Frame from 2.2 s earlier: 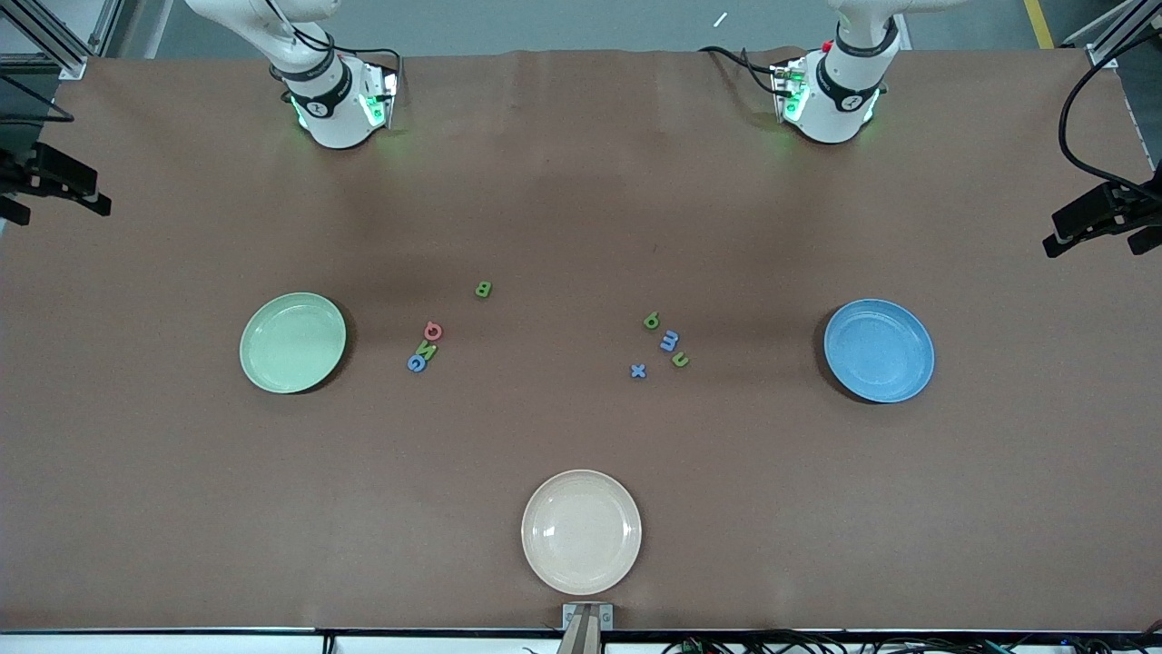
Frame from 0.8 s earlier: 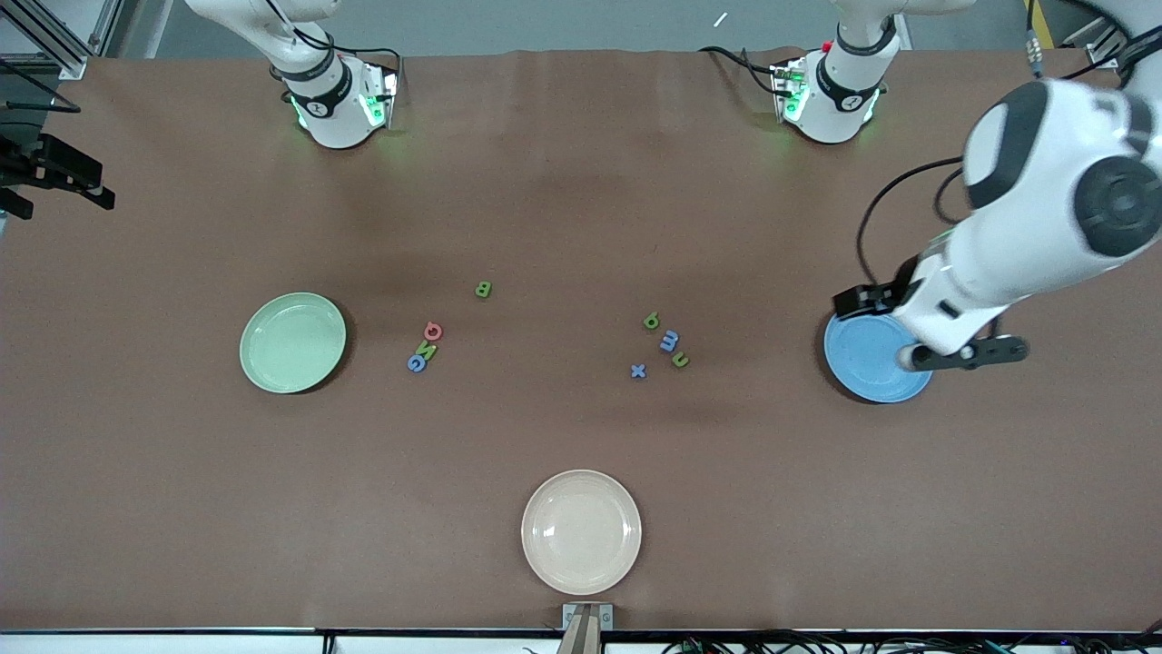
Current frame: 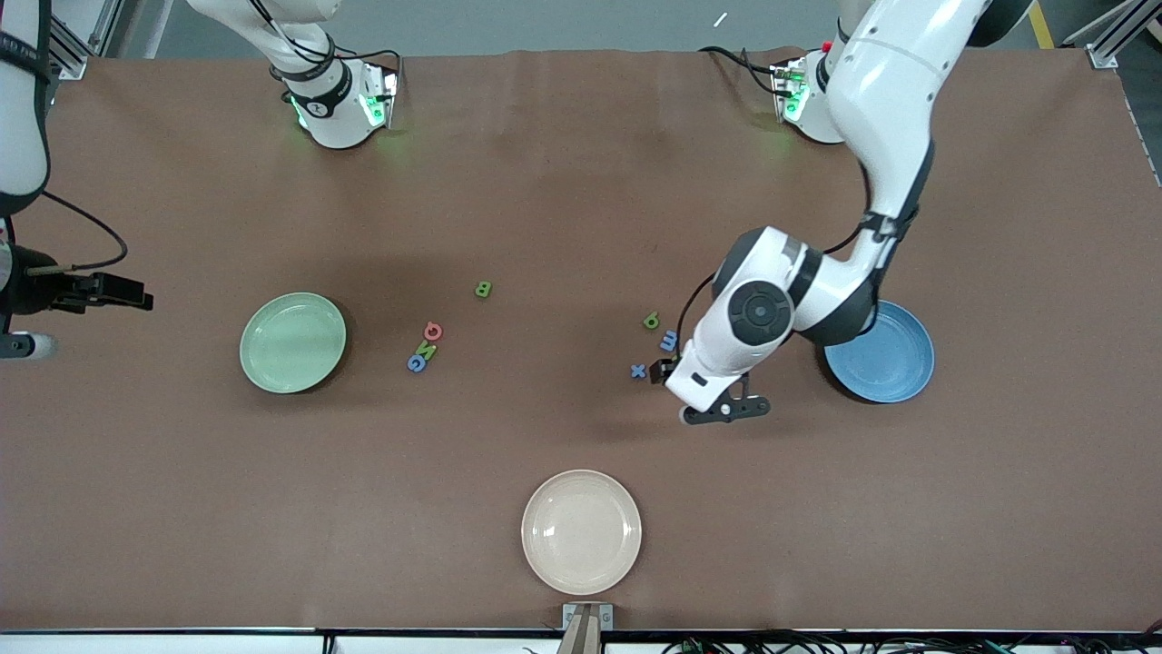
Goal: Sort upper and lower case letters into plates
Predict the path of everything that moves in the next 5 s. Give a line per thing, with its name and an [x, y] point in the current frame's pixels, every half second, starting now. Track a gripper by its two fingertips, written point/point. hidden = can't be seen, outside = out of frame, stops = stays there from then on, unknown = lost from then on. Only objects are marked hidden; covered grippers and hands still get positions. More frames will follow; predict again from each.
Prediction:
blue letter G: [416, 363] [416, 363] [416, 363] [416, 363] [416, 363] [416, 363] [416, 363] [416, 363] [416, 363] [415, 363] [392, 358]
robot's left gripper: [663, 381]/[713, 374] [625, 369]/[671, 364] [624, 372]/[663, 368] [628, 372]/[659, 368] [627, 370]/[656, 367] [631, 371]/[651, 368] [634, 372]/[647, 370] [655, 382]/[669, 380] [747, 370]/[761, 370] [824, 359]/[839, 360] [858, 350]/[873, 352]
robot's right gripper: [89, 308]/[151, 304] [134, 337]/[188, 345] [258, 364]/[303, 388] [310, 366]/[352, 391] [343, 366]/[381, 390] [376, 369]/[413, 390] [396, 362]/[431, 383] [404, 363]/[430, 379] [404, 362]/[427, 377] [406, 360]/[425, 372] [392, 354]/[405, 363]

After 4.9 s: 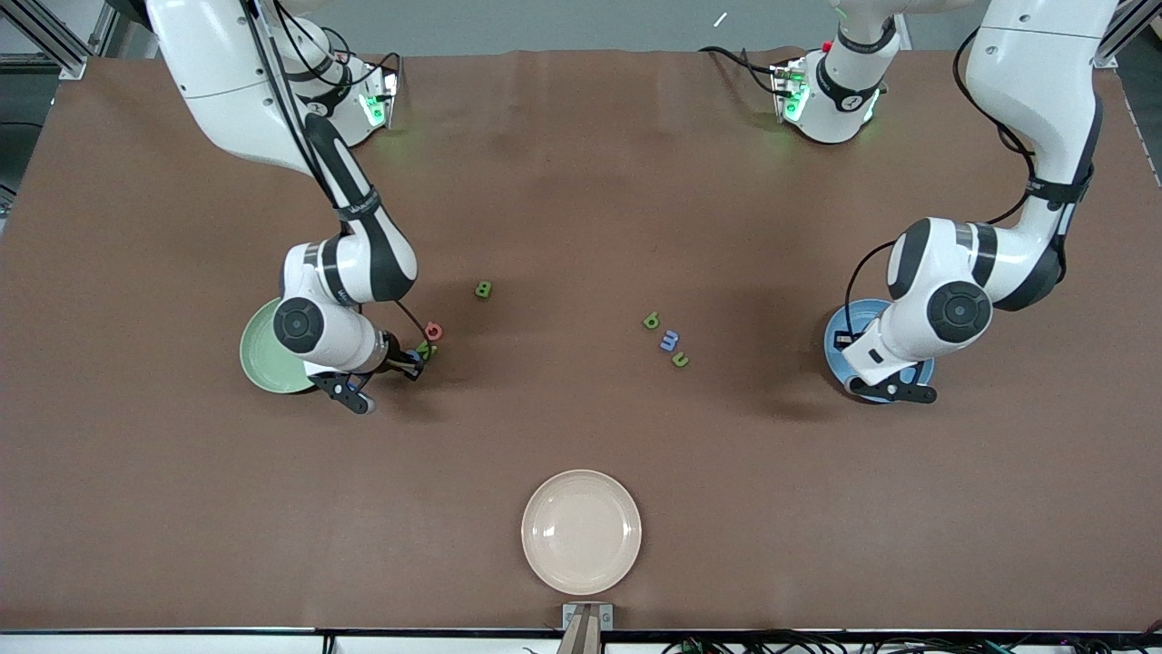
blue letter G: [412, 360] [318, 352] [296, 352] [312, 356] hidden hidden hidden [314, 356] [314, 356] hidden hidden
green letter N: [427, 351] [427, 351] [427, 351] [427, 351] [427, 351] [427, 351] [427, 351] [427, 351] [427, 351] [420, 349] [352, 348]
robot's left gripper: [853, 351]/[868, 353] [863, 342]/[877, 345] [863, 335]/[877, 337] [861, 334]/[878, 336] [836, 342]/[885, 349] [752, 363]/[799, 351] [697, 382]/[734, 355] [671, 382]/[706, 354] [663, 373]/[694, 350] [666, 371]/[690, 353] [669, 368]/[685, 356]
robot's right gripper: [403, 357]/[417, 366] [314, 351]/[328, 359] [289, 353]/[302, 358] [292, 348]/[319, 359] [305, 345]/[344, 364] [363, 340]/[400, 366] [398, 335]/[433, 362] [405, 335]/[438, 360] [416, 344]/[435, 359] [420, 347]/[431, 356] [340, 347]/[353, 355]

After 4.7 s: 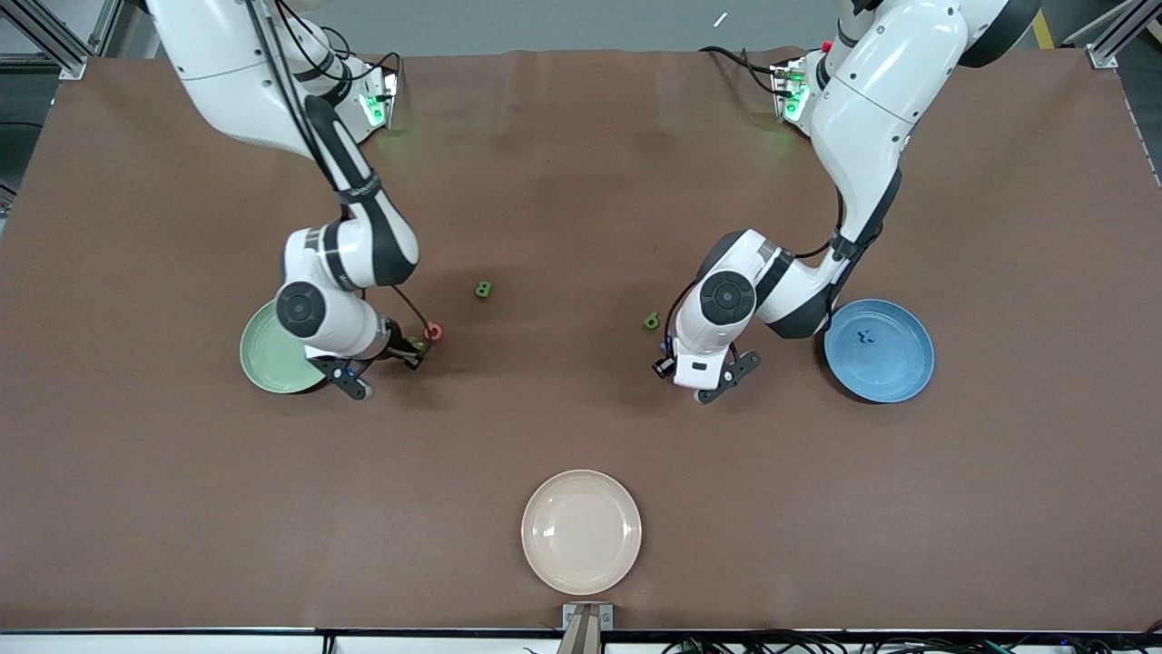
green letter N: [416, 349] [316, 347] [308, 345] [299, 344] stops
robot's left gripper: [667, 370]/[689, 353] [671, 366]/[682, 357] [674, 370]/[685, 362] [727, 383]/[739, 377] [815, 360]/[829, 357] [879, 344]/[893, 344] [896, 343]/[910, 344] [892, 345]/[905, 345] [888, 346]/[909, 347] [861, 345]/[911, 346] [794, 350]/[843, 340]
robot's right gripper: [405, 345]/[417, 354] [311, 348]/[324, 356] [280, 347]/[293, 352] [292, 342]/[305, 347] [282, 339]/[311, 350] [269, 335]/[308, 351] [301, 311]/[343, 337] [347, 294]/[386, 326] [405, 296]/[439, 326] [428, 311]/[458, 338] [433, 317]/[457, 339]

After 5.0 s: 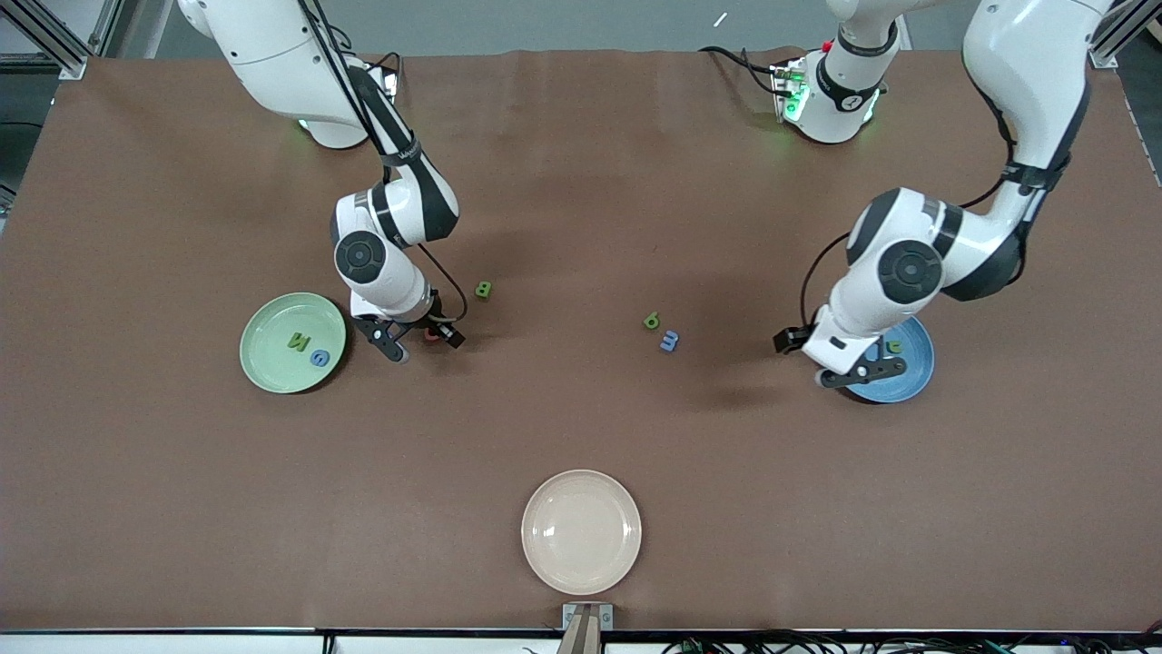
red letter Q: [432, 331] [432, 331] [432, 331] [432, 331] [432, 331] hidden [311, 332] [317, 331] stops
robot's left gripper: [788, 349]/[837, 340] [714, 348]/[760, 333] [685, 355]/[733, 345] [672, 352]/[716, 351] [665, 343]/[704, 353] [663, 343]/[699, 353] [658, 339]/[693, 350] [660, 337]/[692, 347] [664, 338]/[687, 345] [668, 340]/[681, 344] [673, 345]/[686, 349]
robot's right gripper: [433, 317]/[457, 339] [433, 318]/[456, 338] [424, 322]/[448, 341] [426, 324]/[446, 341] [427, 325]/[441, 337] [390, 323]/[404, 335] [298, 325]/[314, 336] [289, 321]/[305, 332] [311, 323]/[327, 332] stops

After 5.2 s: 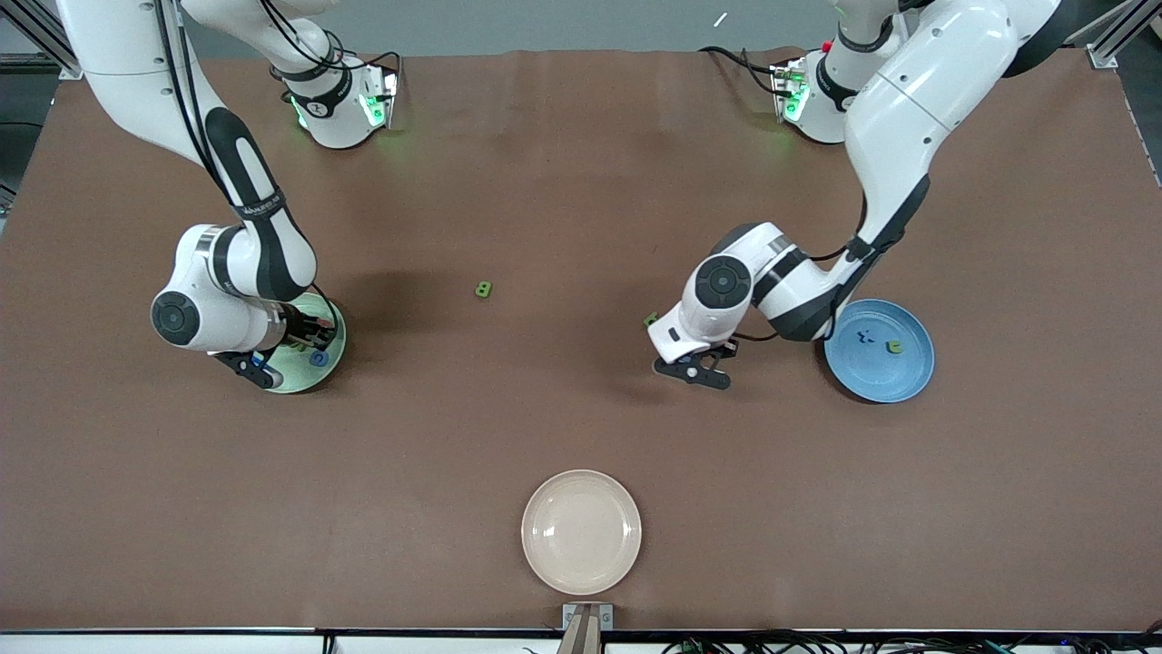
robot's left gripper: [687, 351]/[701, 354] [755, 360]/[770, 364] [849, 348]/[864, 353] [857, 332]/[871, 337] [846, 330]/[860, 336] [839, 330]/[865, 340] [797, 335]/[846, 345] [704, 341]/[750, 326] [666, 351]/[699, 319] [636, 348]/[668, 317] [634, 341]/[665, 310]
robot's right gripper: [318, 323]/[334, 332] [311, 319]/[338, 336] [290, 311]/[330, 334] [319, 311]/[357, 340] [437, 305]/[475, 331] [452, 298]/[489, 318] [458, 293]/[496, 312] [471, 284]/[507, 303] [485, 281]/[513, 294] stops

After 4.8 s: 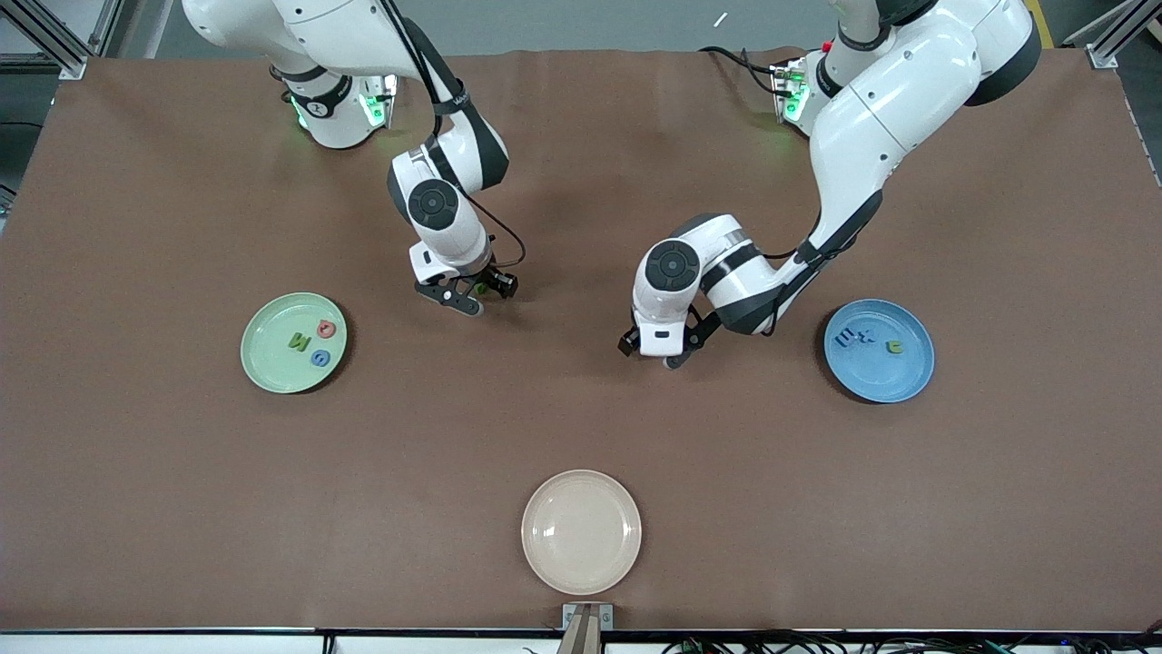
green letter B: [483, 289] [483, 289] hidden hidden hidden [272, 329] [278, 330] [285, 332] stops
robot's left gripper: [634, 345]/[665, 314] [634, 338]/[665, 307] [637, 331]/[663, 303] [641, 327]/[660, 306] [644, 324]/[657, 309] [643, 329]/[656, 314] [658, 353]/[670, 341] [721, 356]/[737, 345] [818, 357]/[834, 349] [877, 356]/[895, 350] [876, 360]/[894, 356]
robot's right gripper: [479, 280]/[508, 292] [483, 283]/[503, 291] [477, 290]/[481, 292] [395, 301]/[400, 303] [307, 317]/[312, 319] [262, 328]/[267, 330] [268, 327]/[273, 329] [274, 325]/[281, 327] [277, 325]/[287, 328] [255, 330]/[296, 339] [220, 332]/[271, 341]

